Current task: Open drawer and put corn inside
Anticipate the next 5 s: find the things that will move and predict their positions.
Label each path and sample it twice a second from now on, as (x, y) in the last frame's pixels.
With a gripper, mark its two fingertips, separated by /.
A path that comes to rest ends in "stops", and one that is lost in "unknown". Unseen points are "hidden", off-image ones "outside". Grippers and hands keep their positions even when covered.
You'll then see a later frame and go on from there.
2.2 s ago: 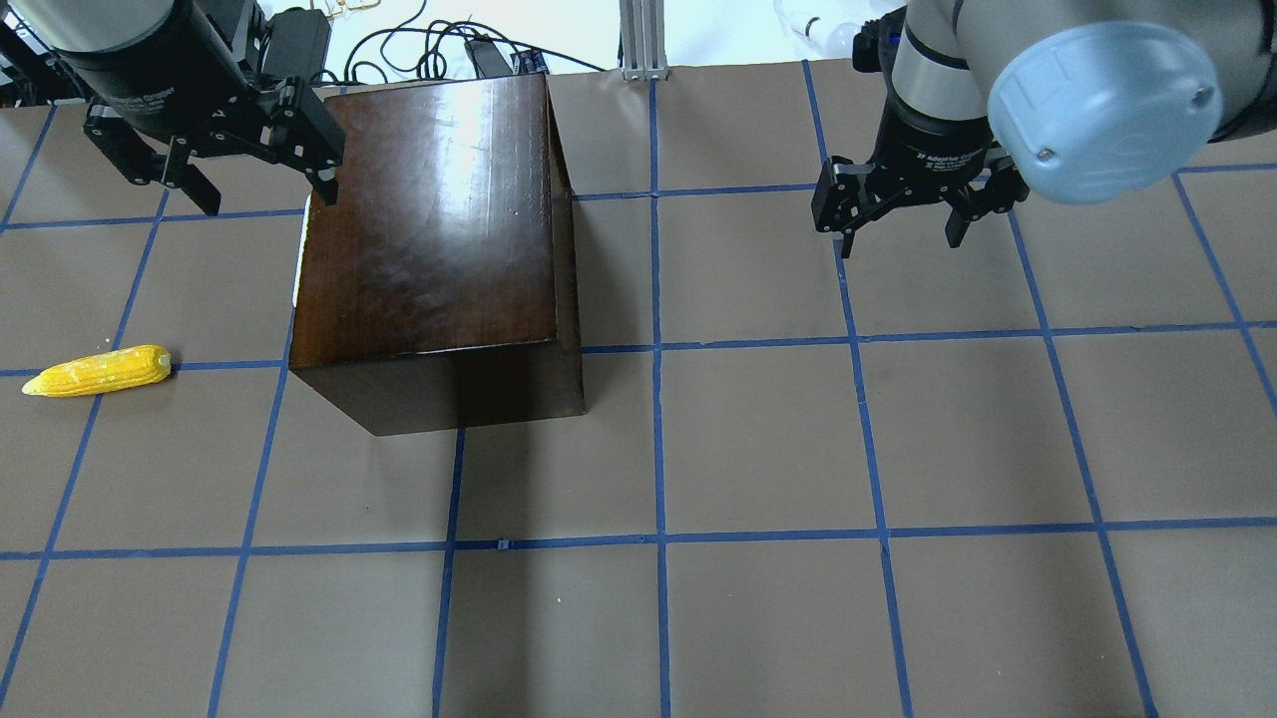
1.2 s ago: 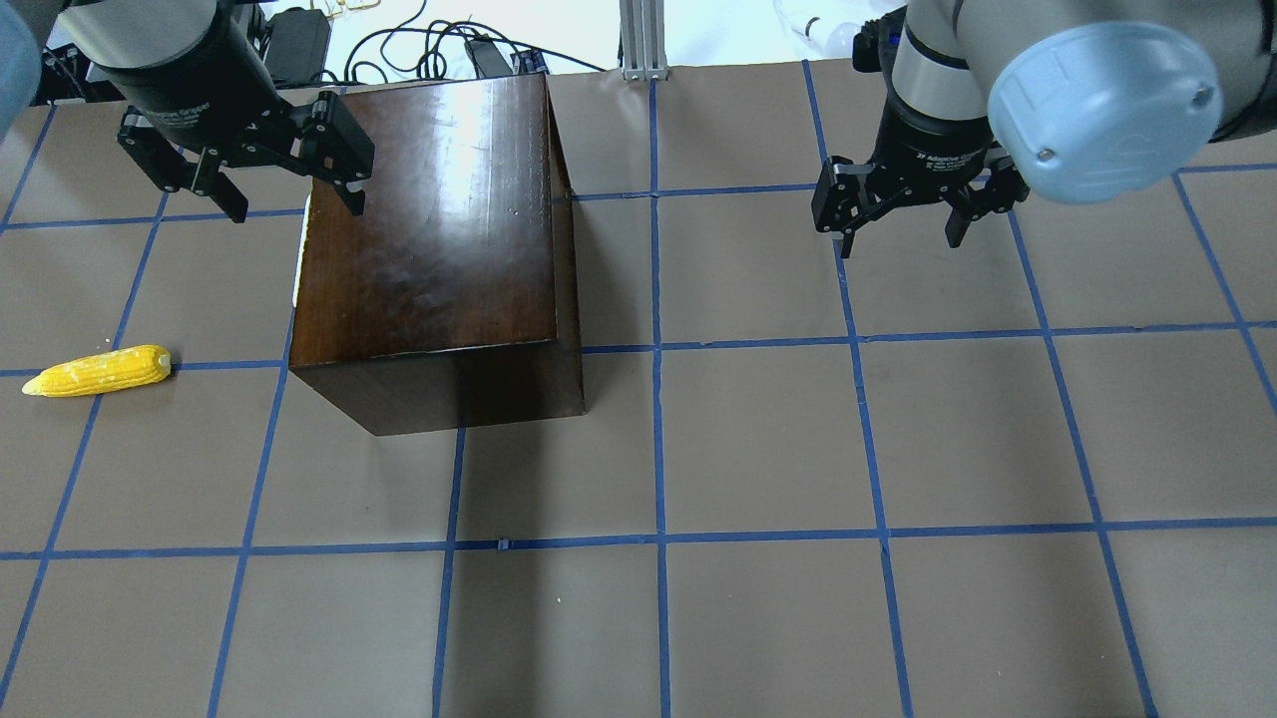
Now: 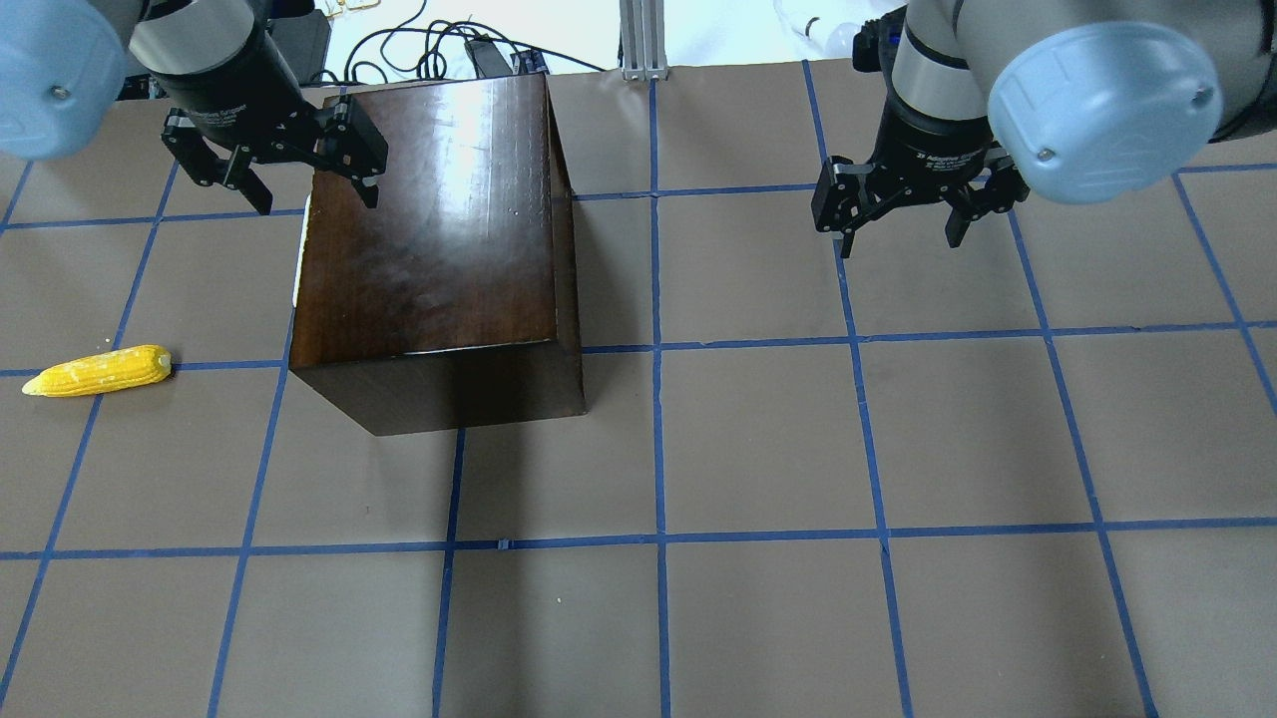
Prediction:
robot's left gripper: (273, 206)/(369, 199) (201, 212)/(287, 203) (188, 229)/(263, 215) (210, 253)/(276, 235) (236, 266)/(298, 247) (246, 268)/(306, 250) (256, 276)/(315, 256) stops

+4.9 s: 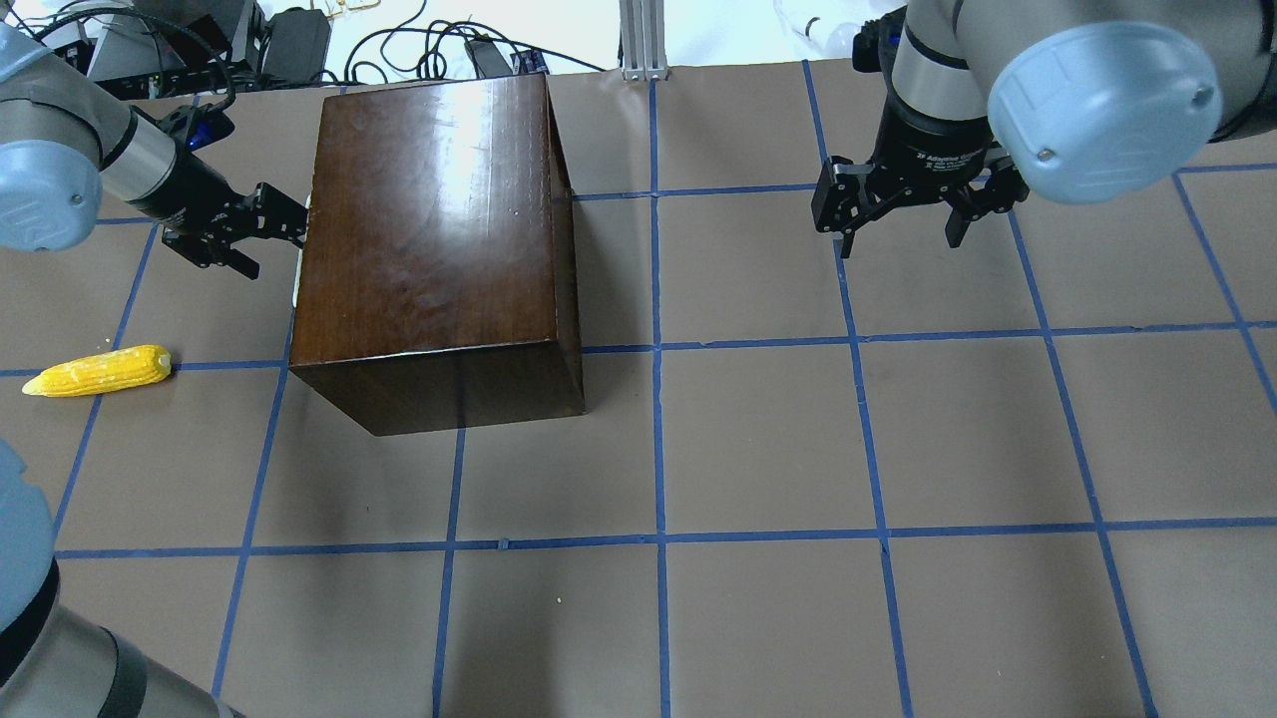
wooden drawer with white handle: (405, 261) (398, 262) (378, 263) (349, 265) (338, 265) (324, 266) (311, 267) (306, 268) stops
robot's left gripper: (263, 273)/(320, 252) (253, 273)/(312, 254) (230, 274)/(289, 255) (198, 281)/(259, 262) (184, 283)/(245, 266) (166, 286)/(227, 268) (152, 288)/(213, 272) (140, 284)/(202, 270) (115, 282)/(179, 268) (72, 293)/(135, 296) (47, 312)/(94, 338)

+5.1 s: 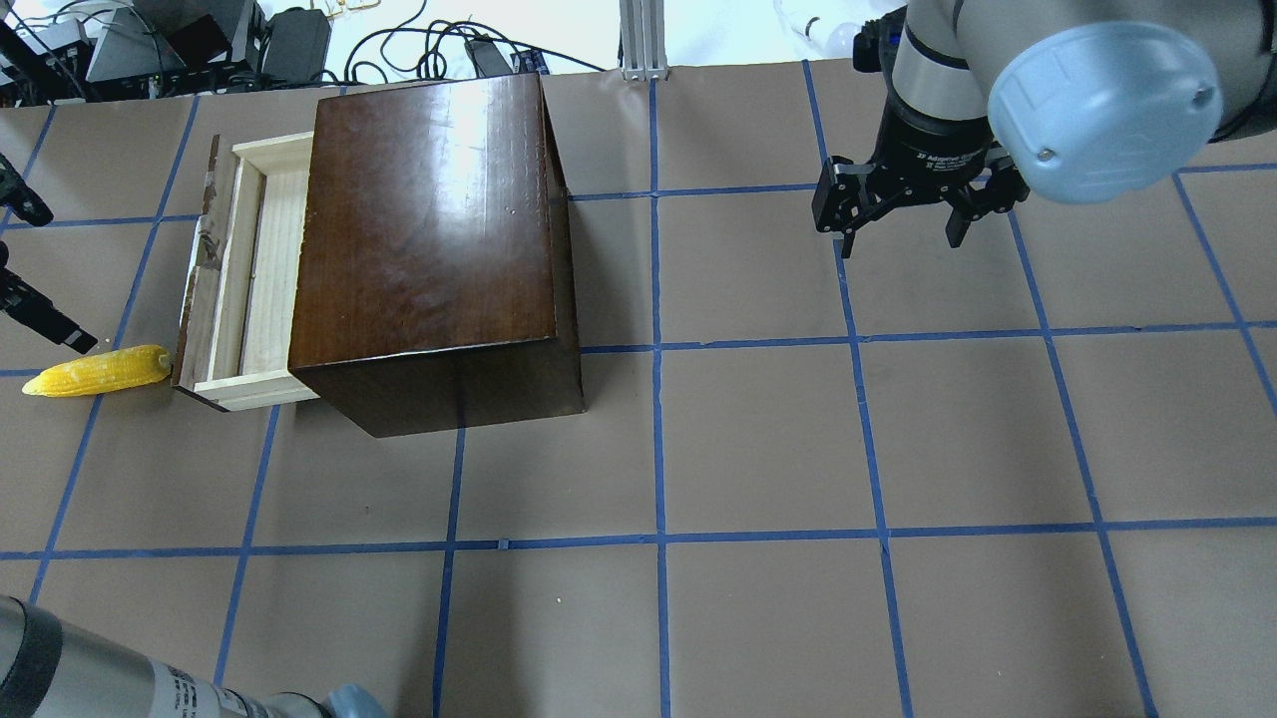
yellow corn cob: (102, 371) (102, 371) (102, 371) (102, 371) (102, 371) (102, 371) (102, 371) (102, 370) (93, 369) (69, 336) (51, 280)
robot's left gripper: (48, 316)/(90, 347) (65, 330)/(87, 372) (62, 348)/(68, 399) (67, 356)/(68, 413) (78, 355)/(78, 411) (93, 354)/(93, 410) (106, 347)/(107, 403) (114, 360)/(115, 386) (107, 366)/(108, 382) (79, 341)/(84, 357) (53, 277)/(64, 290)

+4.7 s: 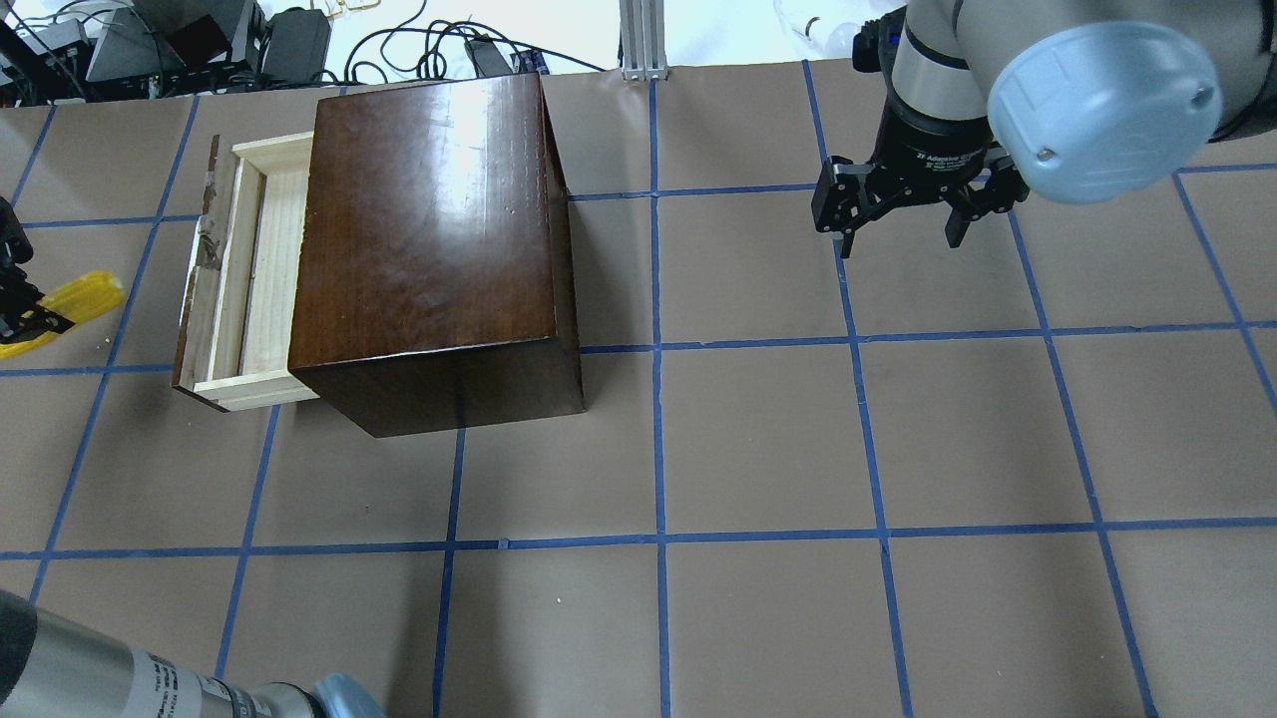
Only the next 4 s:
yellow corn cob: (56, 317) (57, 250) (110, 206) (176, 214) (237, 222) (256, 236) (272, 252) stops
robot's left gripper: (60, 311)/(68, 326) (53, 246)/(67, 258) (121, 196)/(141, 201) (188, 202)/(209, 199) (233, 218)/(253, 212) (251, 228)/(272, 221) (219, 230)/(288, 209) (208, 206)/(287, 186) (275, 198)/(367, 194)

